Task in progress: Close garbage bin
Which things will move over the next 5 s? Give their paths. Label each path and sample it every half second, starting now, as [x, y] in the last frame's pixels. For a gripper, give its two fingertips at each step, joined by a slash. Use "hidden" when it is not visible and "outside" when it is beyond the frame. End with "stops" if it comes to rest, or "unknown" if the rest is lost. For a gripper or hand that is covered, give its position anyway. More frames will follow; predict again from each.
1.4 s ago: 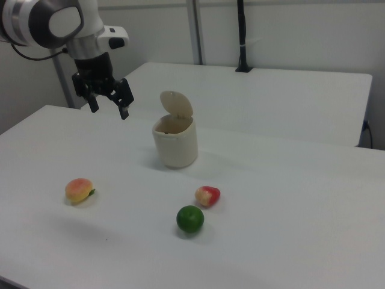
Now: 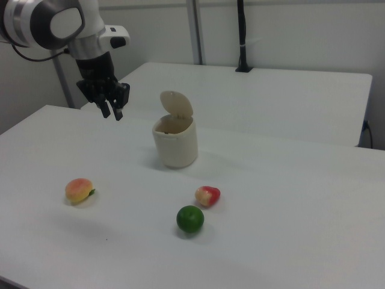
cream garbage bin lid: [176, 104] [176, 104] [176, 104] [176, 104] [176, 104] [176, 104] [176, 104] [176, 105] [175, 106] [174, 110] [173, 116]
gripper: [121, 118]/[108, 116] [121, 113]/[120, 112] [135, 104]/[135, 104] [151, 88]/[151, 88] [170, 73]/[170, 73] [182, 74]/[181, 74] [183, 79]/[183, 79] [180, 87]/[179, 87] [181, 92]/[181, 92] [175, 103]/[175, 103] [171, 117]/[171, 117]

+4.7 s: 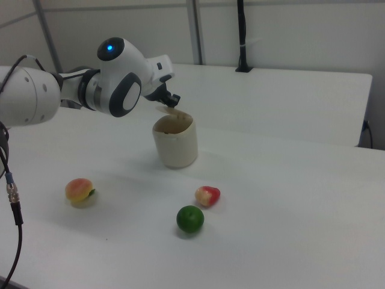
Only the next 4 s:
cream garbage bin lid: [173, 112] [173, 119] [173, 123] stops
gripper: [174, 107]/[173, 107] [170, 120]/[170, 120] [170, 124]/[169, 124] [170, 126]/[169, 126] [169, 126]/[169, 126] [165, 121]/[164, 120] [150, 115]/[130, 107] [129, 109]/[103, 99] [117, 113]/[93, 105]

